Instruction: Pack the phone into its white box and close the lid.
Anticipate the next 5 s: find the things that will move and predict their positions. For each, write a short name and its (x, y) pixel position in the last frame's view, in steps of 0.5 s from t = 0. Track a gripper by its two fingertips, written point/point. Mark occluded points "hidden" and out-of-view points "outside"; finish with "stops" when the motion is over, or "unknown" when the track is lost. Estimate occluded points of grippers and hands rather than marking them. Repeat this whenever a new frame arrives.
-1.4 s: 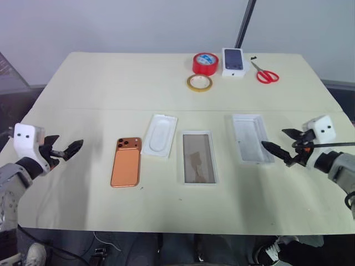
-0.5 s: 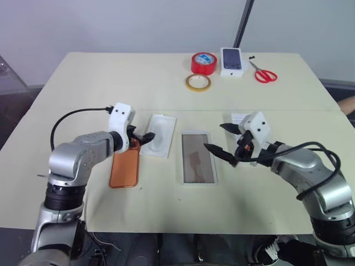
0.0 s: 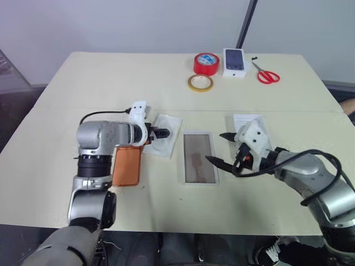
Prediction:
white insert tray: (163, 136) (163, 130) (163, 125) (169, 124) (181, 140) (180, 142) stops
white box base: (199, 157) (193, 153) (188, 149) (183, 144) stops
left gripper: (170, 132)/(165, 135) (164, 127)/(161, 130) (159, 122)/(156, 124) (161, 122)/(159, 125) (176, 142)/(172, 137) (166, 127)/(164, 130) (146, 144)/(139, 138) (148, 155)/(141, 147) (117, 154)/(109, 156) (127, 157)/(119, 160) (136, 161)/(130, 163)
right gripper: (205, 157)/(219, 135) (197, 162)/(207, 142) (189, 167)/(195, 150) (187, 166)/(190, 149) (204, 157)/(208, 141) (199, 135)/(200, 133) (180, 136)/(181, 134) (178, 139)/(179, 137) (152, 147)/(153, 144) (147, 152)/(147, 149) (142, 156)/(142, 153)

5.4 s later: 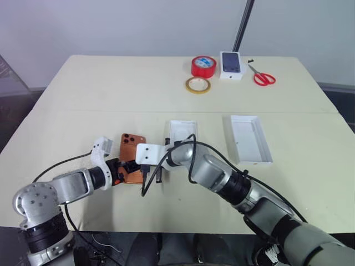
white box base: (183, 144) (183, 144) (183, 144) (183, 144) (183, 144) (183, 144) (187, 145) (207, 149) (227, 154) stops
orange phone: (132, 158) (130, 158) (158, 142) (183, 134) (185, 140) (184, 142) (187, 144) (207, 149) (227, 153) stops
white box lid with orange phone picture: (252, 139) (252, 139) (252, 139) (252, 139) (252, 139) (252, 139) (253, 139) (259, 139) (265, 140) stops
left gripper: (142, 163)/(136, 166) (133, 158)/(129, 161) (159, 141)/(156, 144) (183, 132)/(180, 135) (189, 134)/(184, 137) (168, 133)/(165, 136) (163, 140)/(161, 141) (186, 146)/(185, 147) (209, 152)/(208, 153) (202, 147)/(201, 149) (193, 147)/(191, 148)
right gripper: (139, 159)/(139, 156) (138, 160)/(138, 156) (176, 138)/(177, 135) (212, 120)/(214, 118) (213, 121)/(215, 118) (210, 131)/(211, 128) (208, 144)/(209, 142) (223, 151)/(224, 149) (238, 158)/(239, 155) (246, 157)/(255, 141) (244, 150)/(256, 139)

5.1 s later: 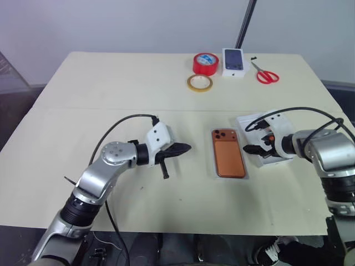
white box lid with orange phone picture: (263, 139) (266, 135) (222, 134) (198, 142) (211, 146) (217, 145) (218, 147) (224, 148) (230, 150) stops
left gripper: (191, 147)/(190, 148) (191, 151)/(189, 152) (176, 133)/(174, 135) (179, 129)/(177, 131) (202, 136)/(198, 139) (209, 139)/(205, 142) (204, 142)/(202, 144) (206, 146)/(204, 147) (211, 148)/(210, 149) stops
right gripper: (243, 148)/(255, 140) (251, 141)/(254, 139) (211, 135)/(216, 136) (194, 133)/(198, 136) (224, 134)/(228, 135) (241, 136)/(245, 134) (237, 138)/(239, 136) (237, 140)/(239, 137) (243, 142)/(244, 140) (244, 145)/(245, 143) (245, 148)/(246, 146)

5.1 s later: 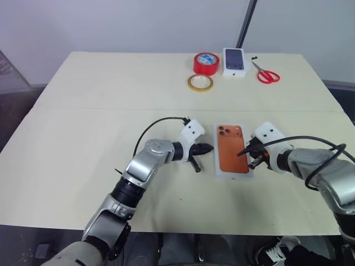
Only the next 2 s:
left gripper: (214, 147)/(212, 149) (215, 145)/(214, 147) (209, 132)/(208, 134) (222, 145)/(221, 147) (167, 116)/(165, 118)
right gripper: (246, 149)/(247, 146) (247, 150)/(248, 147) (248, 148)/(250, 146) (239, 169)/(240, 167) (240, 141)/(241, 139)

